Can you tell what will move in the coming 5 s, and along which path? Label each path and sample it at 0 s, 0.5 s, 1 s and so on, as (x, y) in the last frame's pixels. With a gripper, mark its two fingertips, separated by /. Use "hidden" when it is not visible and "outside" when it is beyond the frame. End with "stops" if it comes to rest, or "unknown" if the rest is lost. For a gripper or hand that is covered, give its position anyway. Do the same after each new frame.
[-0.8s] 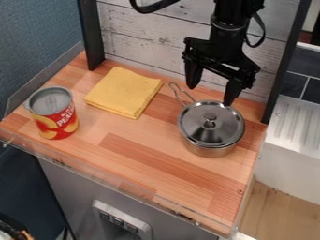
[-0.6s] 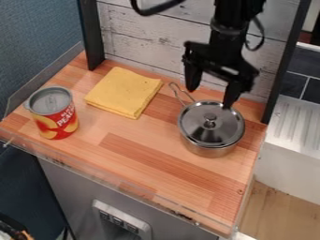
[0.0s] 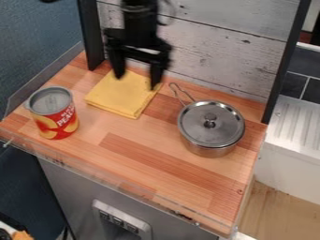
can of sliced peaches: (53, 113) (53, 113) (53, 113) (58, 116) (67, 121) (79, 135) (85, 138) (76, 134) (85, 138) (104, 144) (154, 152)
black robot gripper: (119, 78)/(153, 89) (39, 71)/(68, 80) (11, 75)/(33, 85) (10, 84)/(33, 93) (26, 95)/(56, 104) (58, 103)/(87, 114) (73, 108)/(102, 120) (37, 104)/(70, 114) (24, 121)/(55, 132) (37, 131)/(68, 143) (86, 135)/(115, 149)

